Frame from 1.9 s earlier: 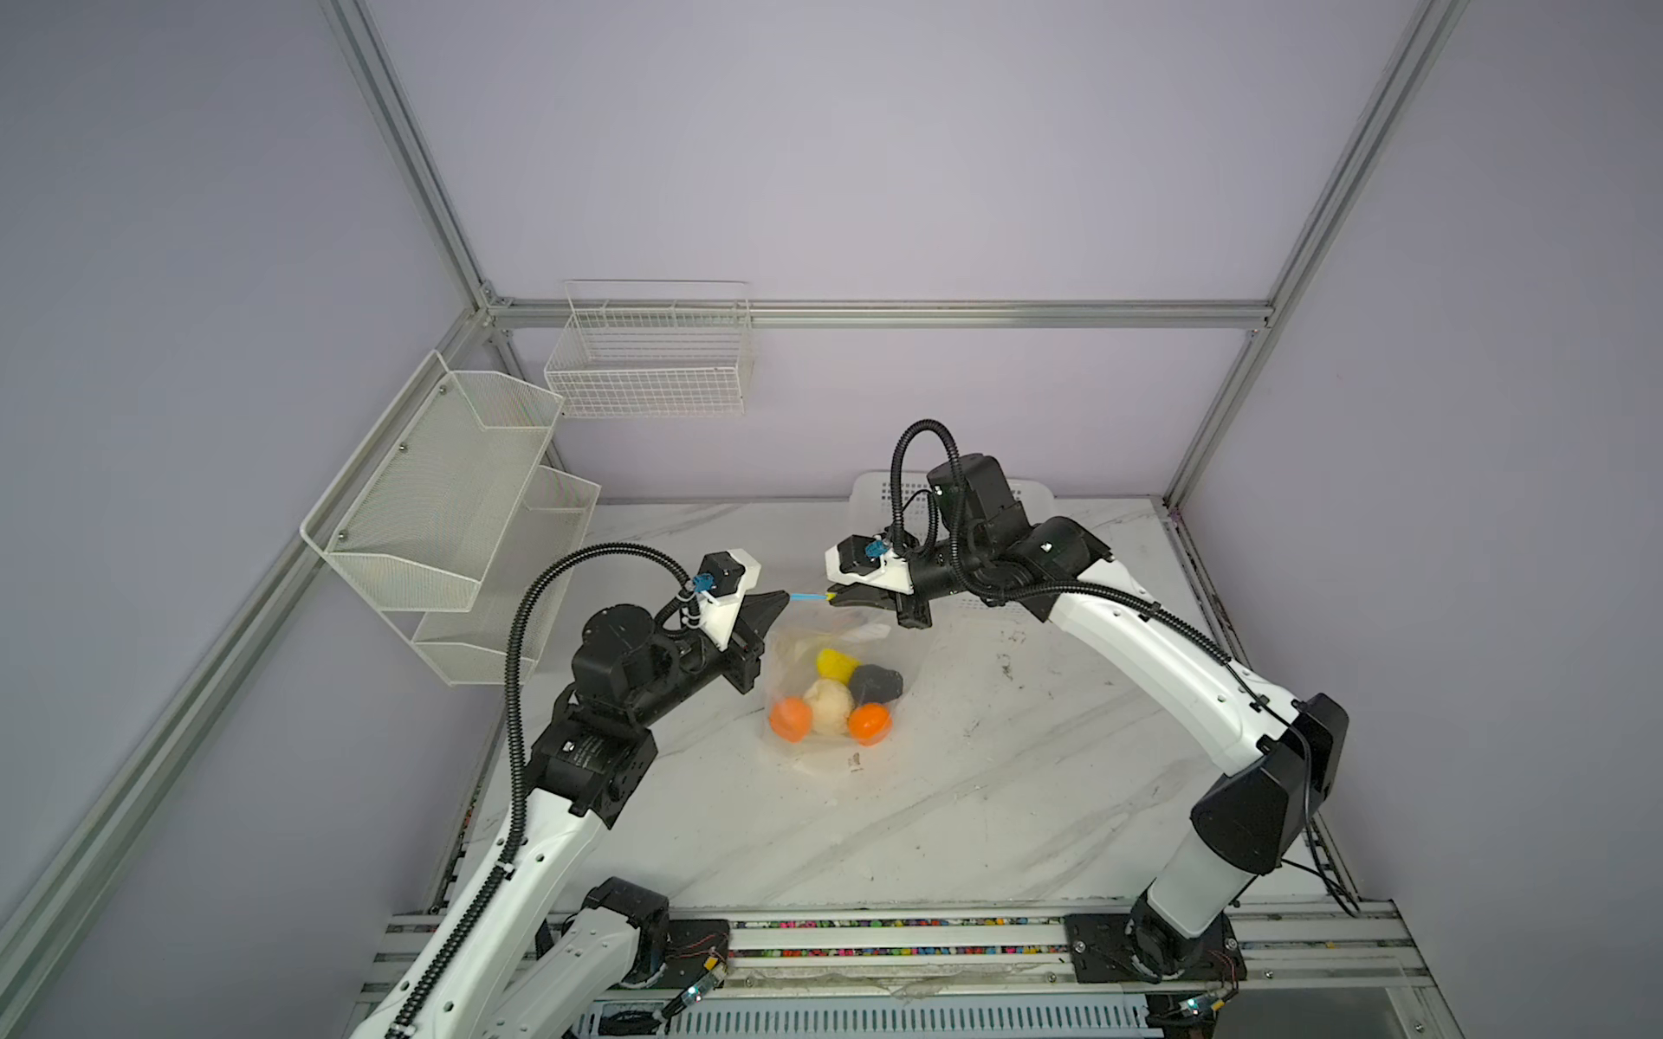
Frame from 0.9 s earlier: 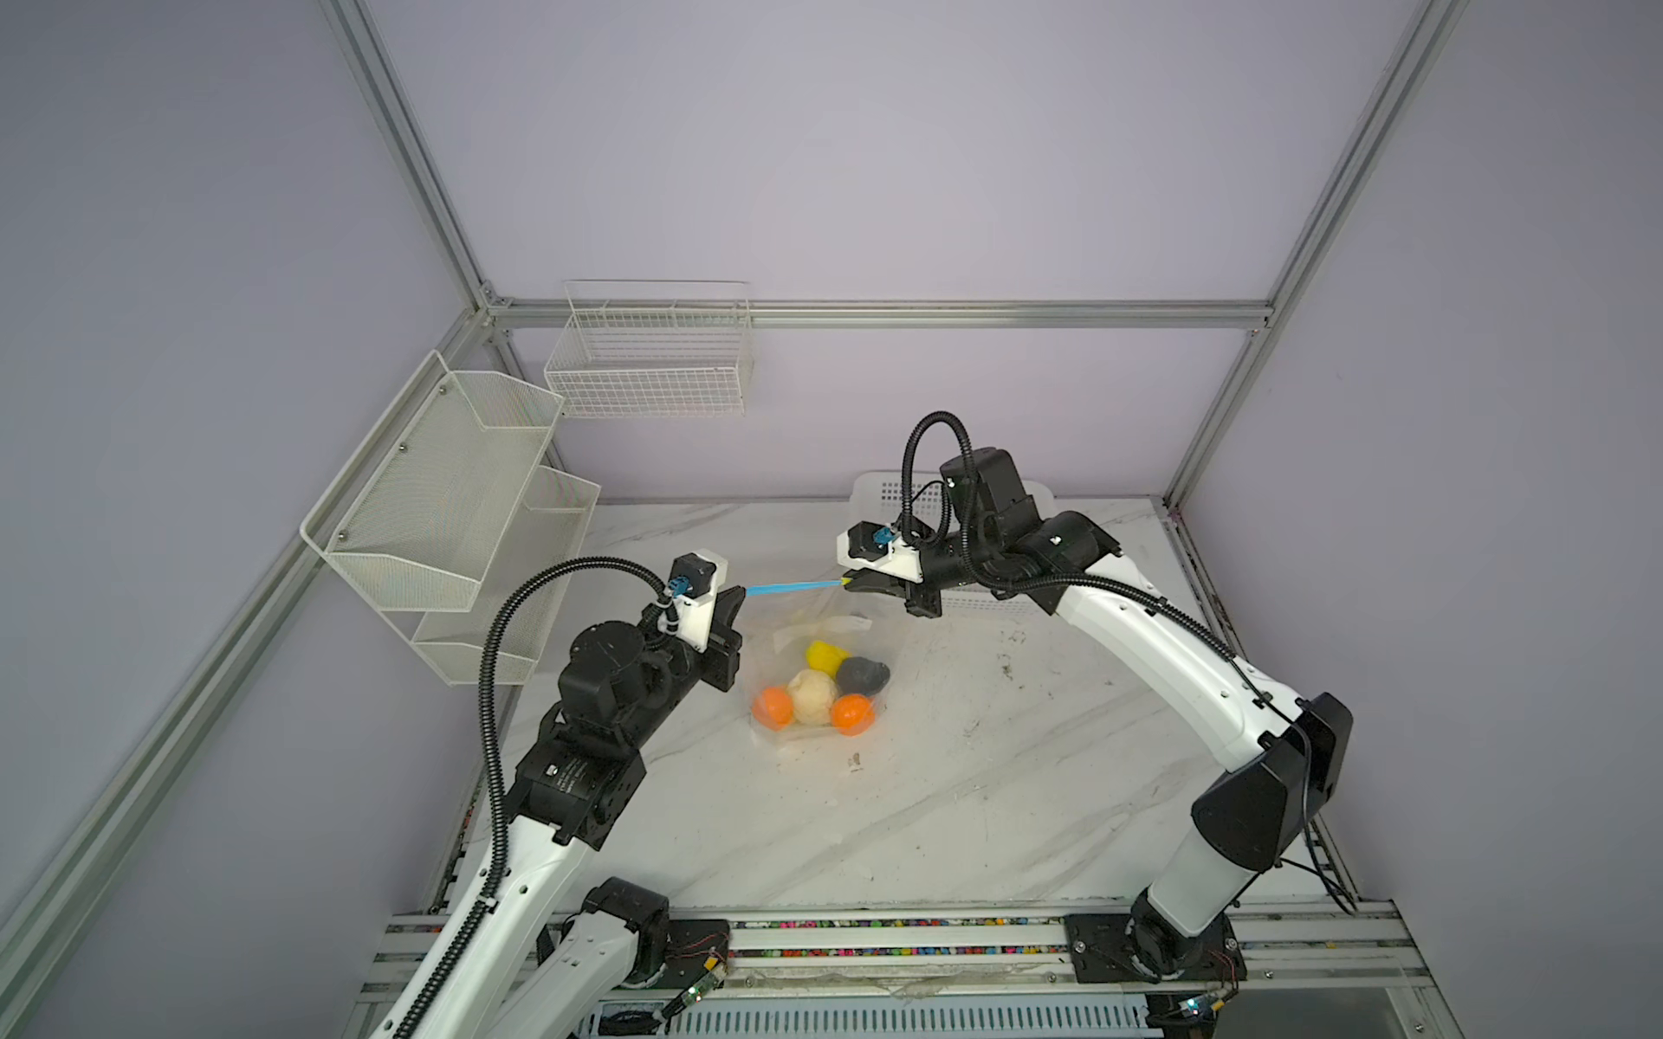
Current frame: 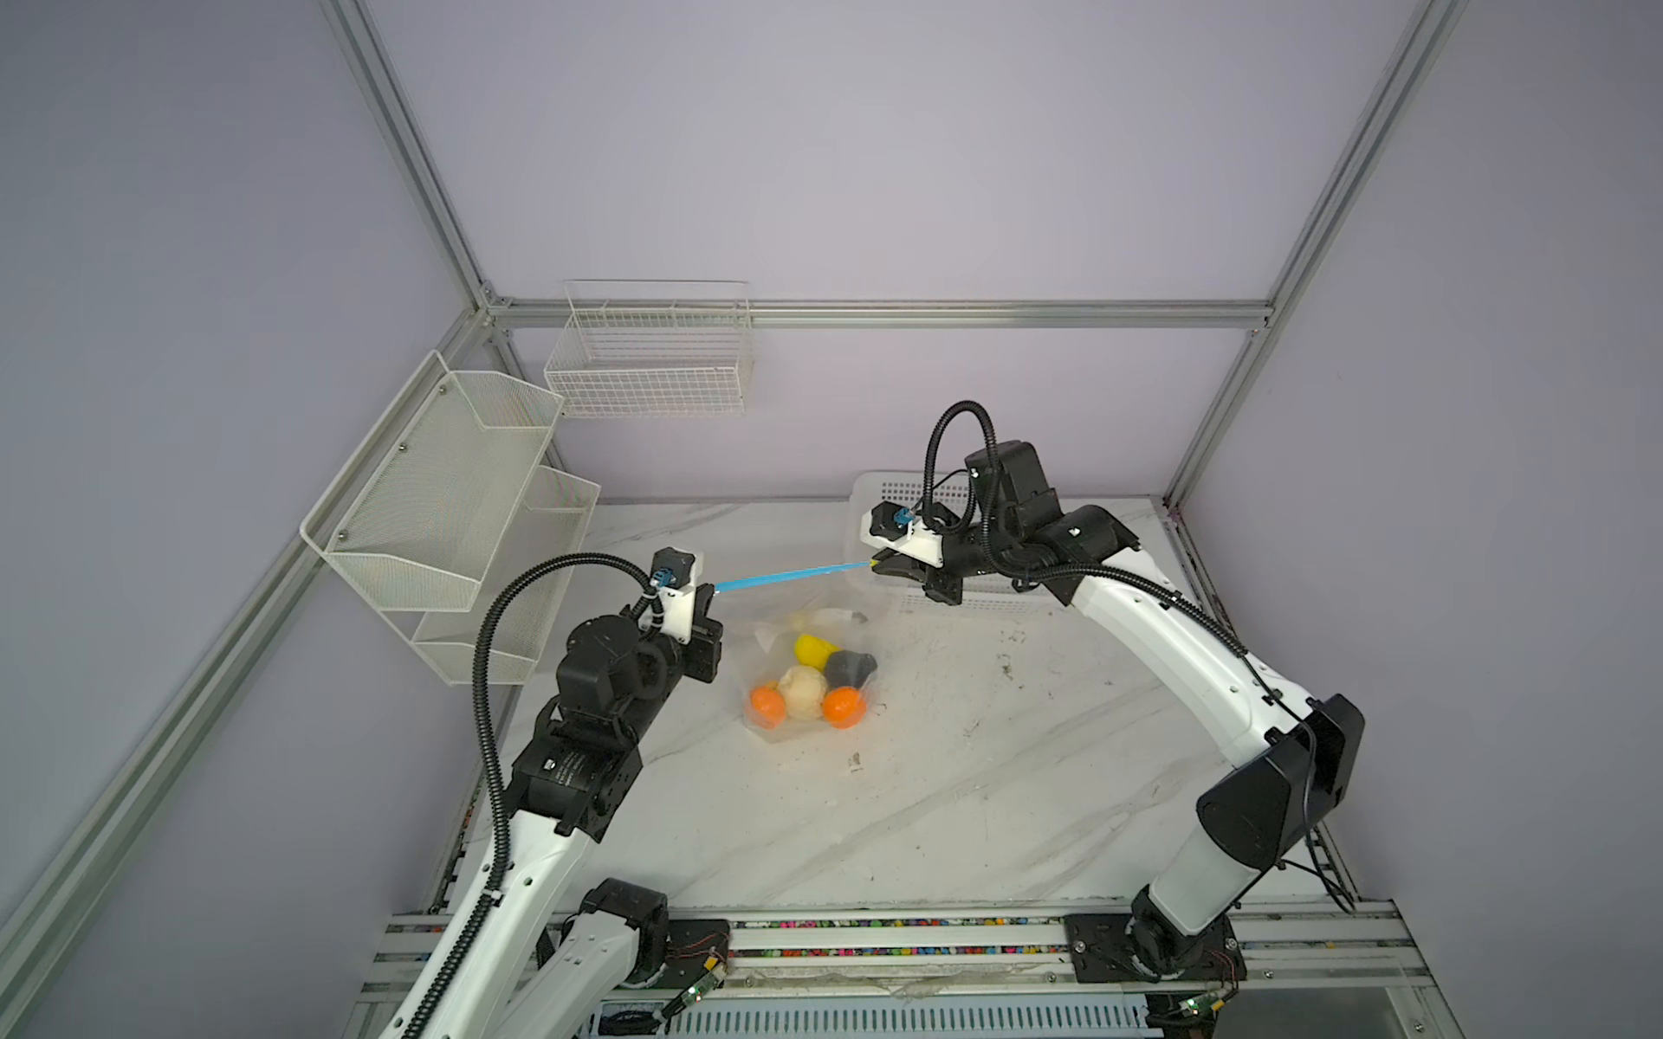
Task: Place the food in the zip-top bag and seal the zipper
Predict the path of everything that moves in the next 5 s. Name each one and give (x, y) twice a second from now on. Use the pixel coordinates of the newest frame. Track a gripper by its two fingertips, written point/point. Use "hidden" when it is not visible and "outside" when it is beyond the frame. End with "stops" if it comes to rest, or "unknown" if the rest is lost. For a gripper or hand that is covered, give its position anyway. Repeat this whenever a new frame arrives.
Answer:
orange fruit: (842, 707) (842, 705) (841, 704) (835, 704) (825, 704) (815, 704) (811, 706) (813, 704) (809, 706) (808, 707) (812, 688)
pinkish-orange peach: (766, 701) (768, 701) (768, 701) (762, 701) (750, 701) (738, 701) (735, 703) (735, 706) (733, 702) (733, 701) (758, 645)
round cream-colored food: (803, 688) (803, 688) (802, 688) (796, 689) (785, 690) (774, 691) (772, 691) (772, 691) (770, 691) (769, 691) (792, 654)
dark avocado: (850, 670) (850, 669) (849, 668) (843, 668) (833, 669) (823, 670) (819, 670) (819, 668) (816, 670) (816, 670) (839, 666)
long yellow fruit: (816, 652) (814, 652) (815, 651) (809, 650) (798, 651) (787, 652) (785, 654) (781, 655) (780, 652) (782, 652) (828, 633)
robot's left gripper: (708, 588)/(710, 588) (703, 587)/(706, 588) (703, 590)/(704, 591) (699, 589)/(701, 590) (697, 589)/(699, 590) (695, 587)/(697, 587) (698, 588)/(700, 588) (698, 588)/(700, 589) (699, 586)/(701, 587) (684, 581)/(713, 590) (661, 571)/(737, 586)
robot's right gripper: (877, 568)/(878, 562) (882, 566)/(883, 559) (889, 564)/(890, 557) (892, 562)/(893, 556) (892, 568)/(893, 561) (892, 581)/(894, 547) (832, 590)/(830, 554) (802, 582)/(800, 553) (796, 588)/(794, 575) (797, 584)/(796, 582) (814, 574)/(815, 571)

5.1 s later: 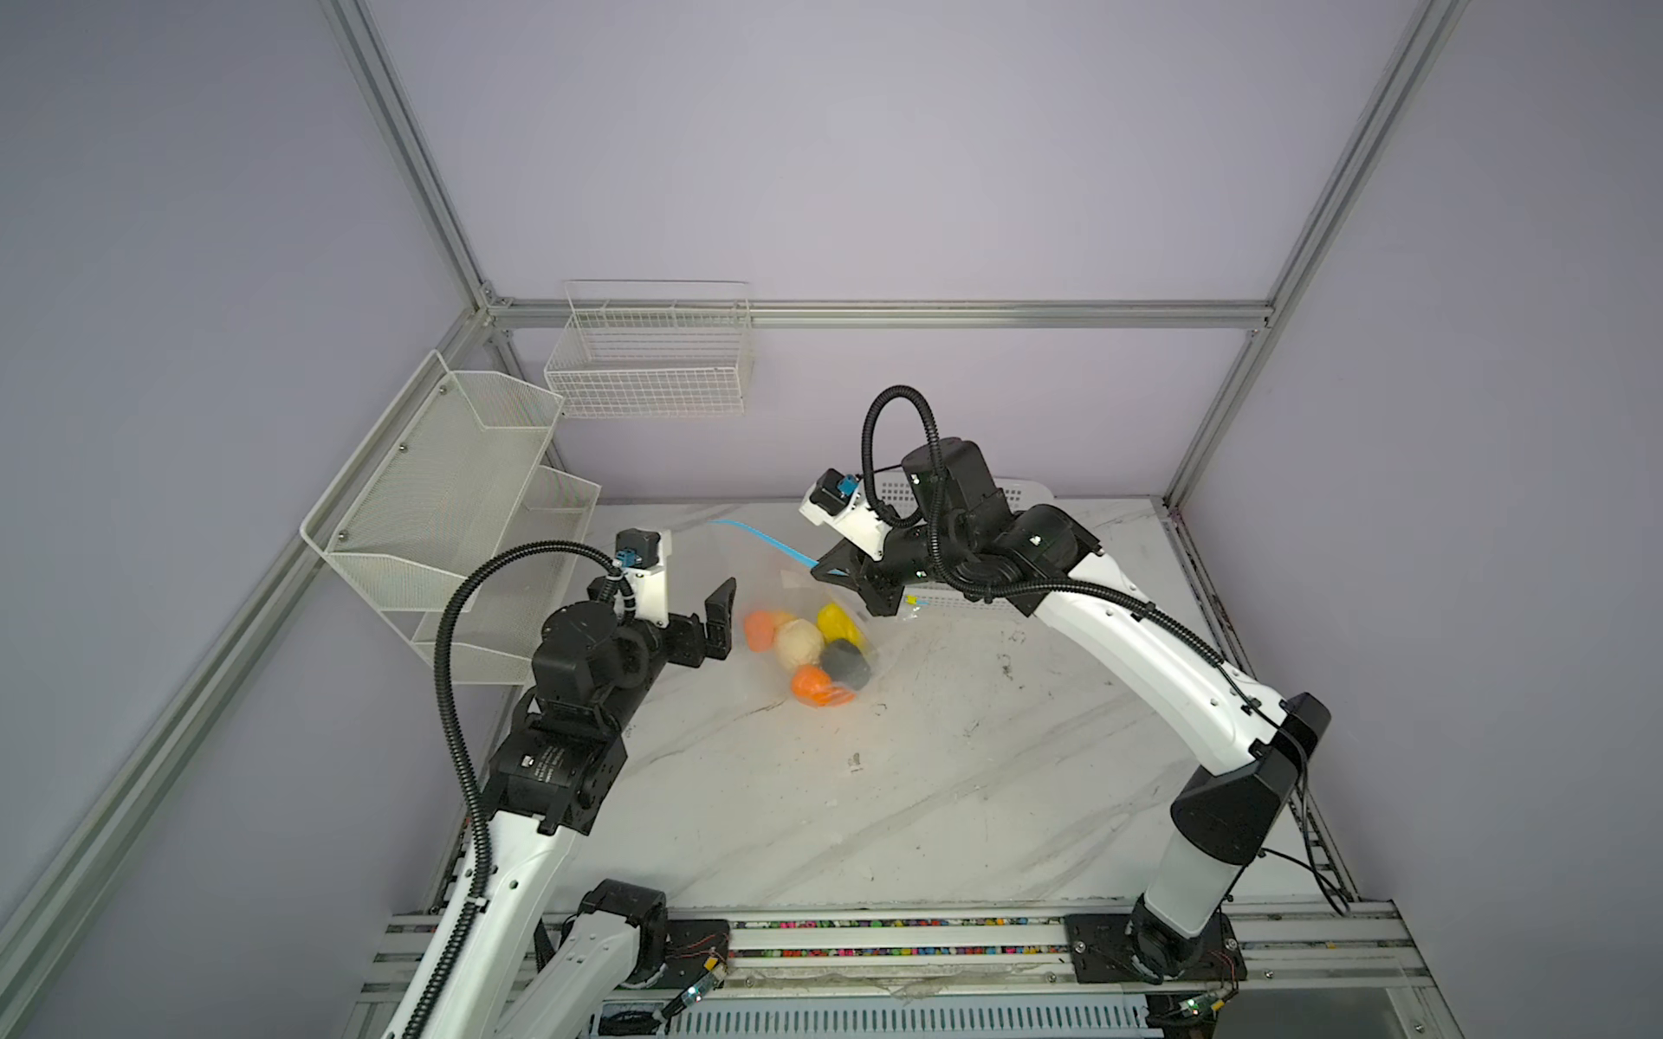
clear zip-top bag with blue zipper: (808, 618) (821, 618) (813, 655) (821, 717) (845, 722) (868, 727) stops
orange fruit: (813, 683) (782, 681) (793, 714) (741, 769) (785, 756) (829, 743) (827, 745) (825, 746) (823, 747) (821, 748) hidden
orange fruit: (826, 688) (803, 704) hidden (730, 808) (756, 790) (782, 771) stops
pinkish-orange peach: (764, 631) (774, 613) (787, 642) (741, 701) (769, 699) (798, 696) stops
round cream-colored food: (798, 644) (795, 639) (808, 673) (754, 735) (785, 729) (816, 722) stops
dark avocado: (844, 665) (821, 681) (826, 720) (777, 792) (811, 787) (844, 782) (846, 782) (847, 782) (845, 782) (844, 782) hidden
long yellow fruit: (839, 629) (834, 655) (860, 699) (774, 787) (786, 790) (798, 792) stops
small yellow fruit: hidden hidden hidden (722, 732) (743, 726) (764, 720) stops
robot's left gripper: (654, 567)/(733, 582) (641, 572)/(722, 581) (642, 576)/(724, 586) (667, 582)/(746, 595) (681, 584)/(757, 598) (690, 588)/(763, 600) (704, 606)/(773, 618) (712, 632)/(778, 639) (695, 642)/(760, 640) (706, 645)/(769, 643) (717, 648)/(778, 646)
robot's right gripper: (815, 573)/(816, 571) (828, 555)/(830, 555) (775, 603)/(777, 603) (887, 669)/(888, 670) (942, 688)/(943, 689) (951, 697)/(961, 702) (958, 666)/(979, 672) (850, 714)/(863, 698) (789, 762)/(798, 734) (814, 774)/(825, 742) (805, 766)/(819, 730)

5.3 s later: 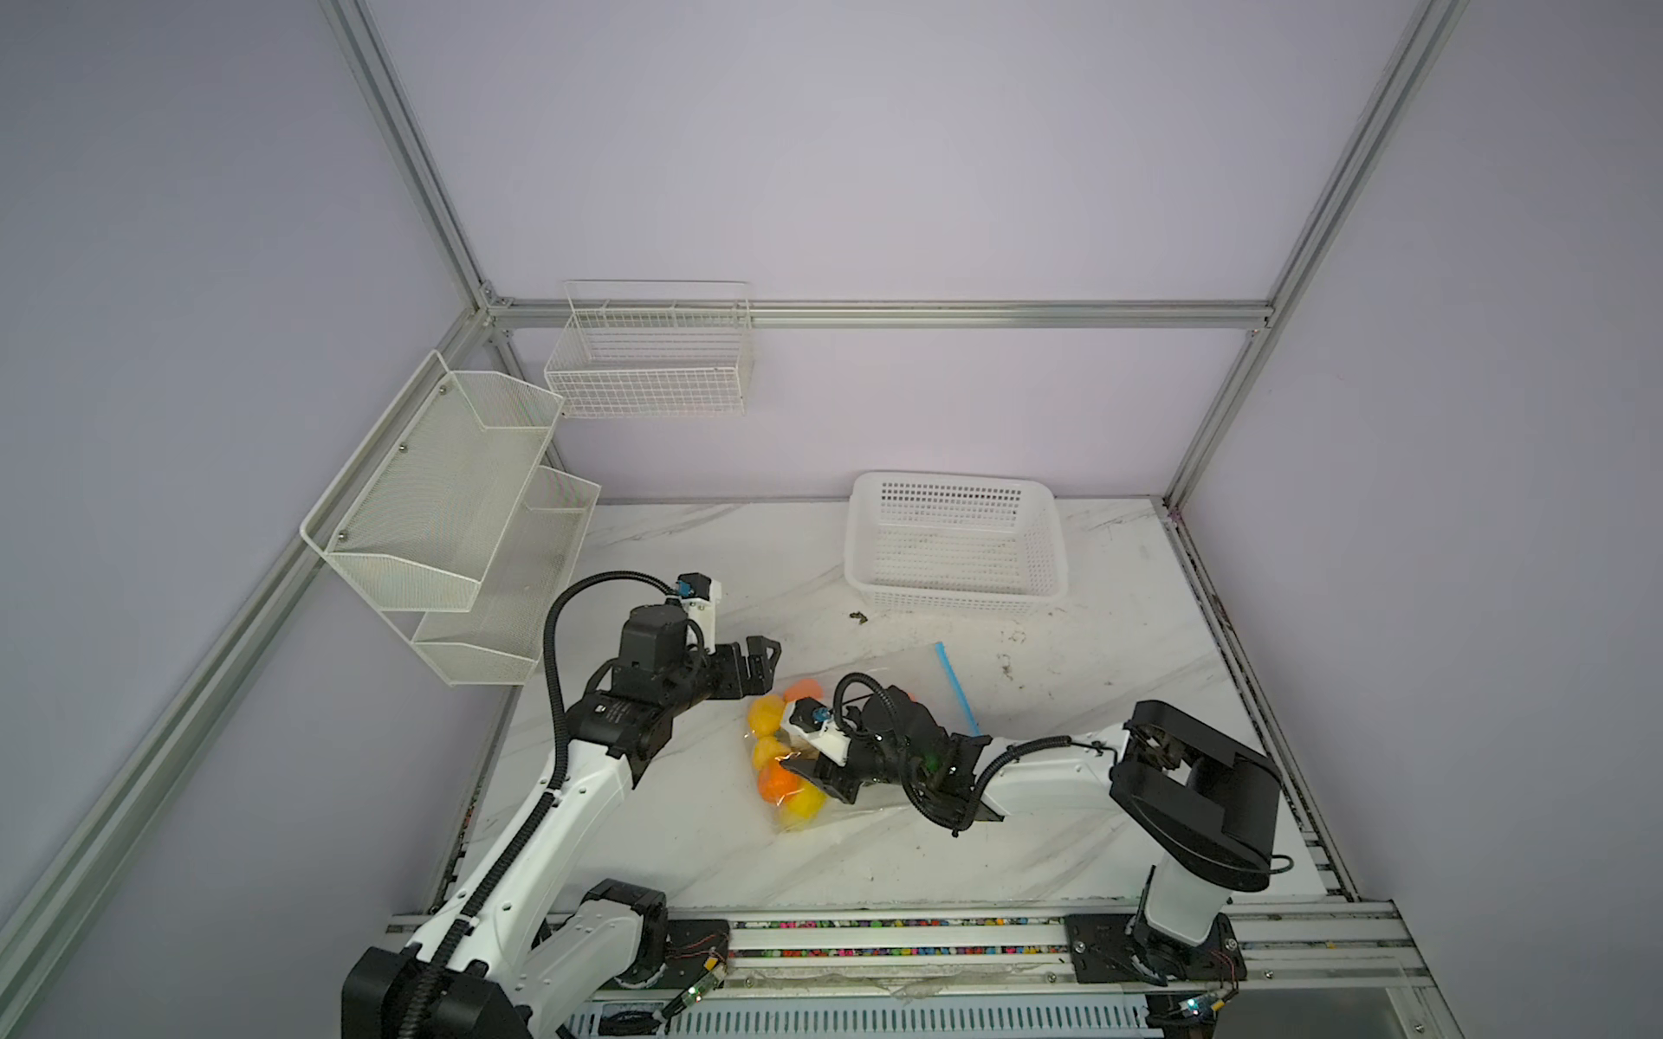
robot's left gripper: (718, 650)/(778, 648) (717, 656)/(777, 651) (721, 705)/(776, 685) (738, 737)/(788, 709) (753, 735)/(799, 705) (762, 730)/(806, 700) (770, 727)/(812, 698) (775, 727)/(817, 699) (777, 729)/(819, 702) (744, 713)/(796, 694) (649, 631)/(715, 622)
robot's right gripper: (783, 765)/(794, 733) (781, 778)/(792, 742) (793, 731)/(822, 681) (914, 699)/(953, 691) (943, 711)/(984, 715) (933, 713)/(975, 715) (927, 714)/(970, 714) (924, 713)/(967, 713) (923, 714)/(965, 714) (952, 649)/(997, 650) (1032, 611)/(1091, 610)

